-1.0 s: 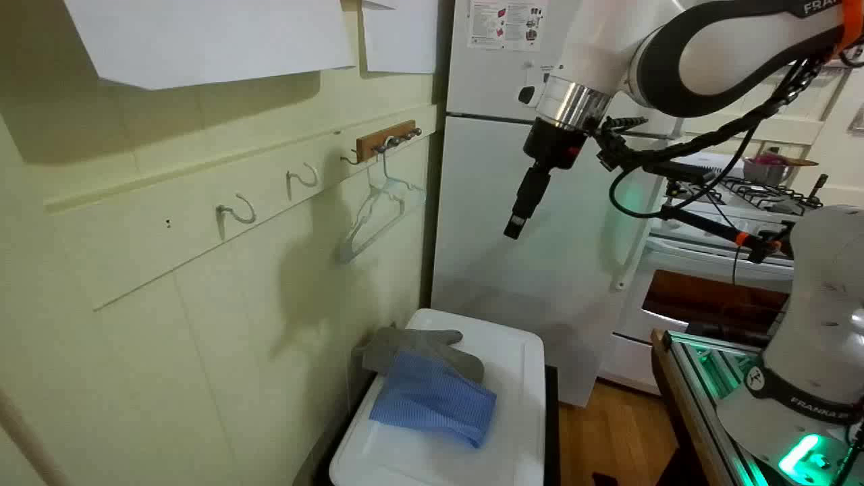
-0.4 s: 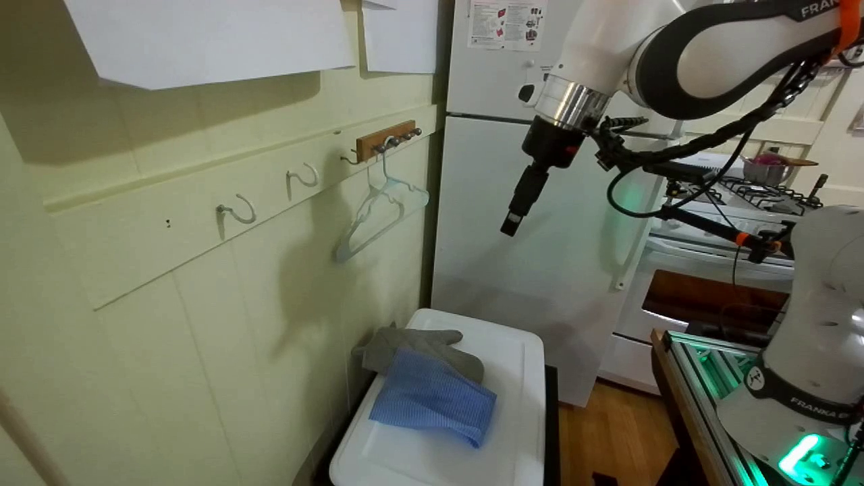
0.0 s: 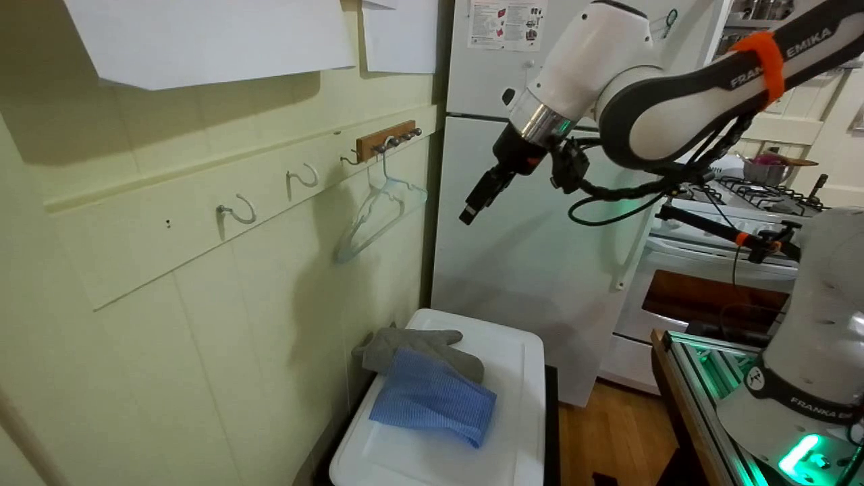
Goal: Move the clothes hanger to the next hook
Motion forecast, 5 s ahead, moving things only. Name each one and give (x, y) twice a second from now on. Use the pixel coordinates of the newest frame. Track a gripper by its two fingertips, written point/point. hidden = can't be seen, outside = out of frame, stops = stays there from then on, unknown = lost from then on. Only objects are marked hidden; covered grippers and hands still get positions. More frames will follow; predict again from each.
gripper: (482, 204)/(465, 221) (455, 198)/(435, 215) (442, 188)/(418, 200) (435, 197)/(409, 203) (433, 187)/(407, 192) (415, 200)/(389, 203) (401, 205)/(374, 205) (392, 198)/(366, 192) (375, 198)/(363, 194) (376, 192)/(374, 191) (387, 188)/(385, 187)

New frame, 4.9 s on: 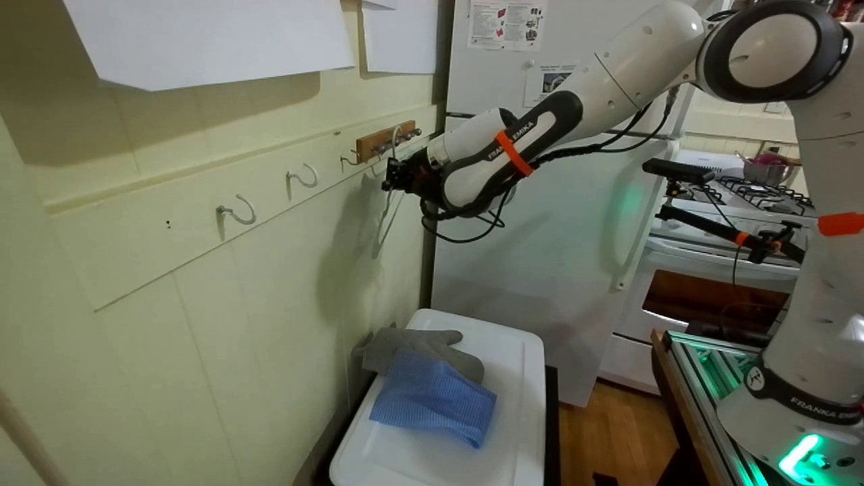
light blue clothes hanger: (391, 197) (397, 195) stops
gripper: (384, 188)/(383, 187) (393, 184)/(391, 183) (399, 182)/(397, 181) (401, 183)/(399, 182) (401, 185)/(400, 184) (400, 192)/(398, 192) (404, 198)/(391, 193) (431, 204)/(402, 196) (443, 205)/(415, 202) (433, 208)/(406, 206) (428, 203)/(403, 199)

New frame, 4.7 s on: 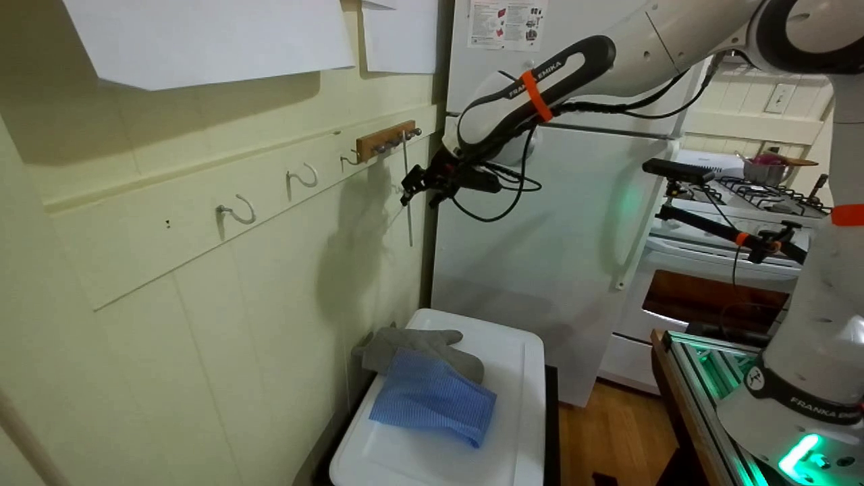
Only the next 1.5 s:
light blue clothes hanger: (408, 196) (401, 196) (395, 197) (389, 197)
gripper: (430, 207)/(404, 204) (427, 204)/(402, 199) (428, 207)/(402, 204) (451, 199)/(426, 199)

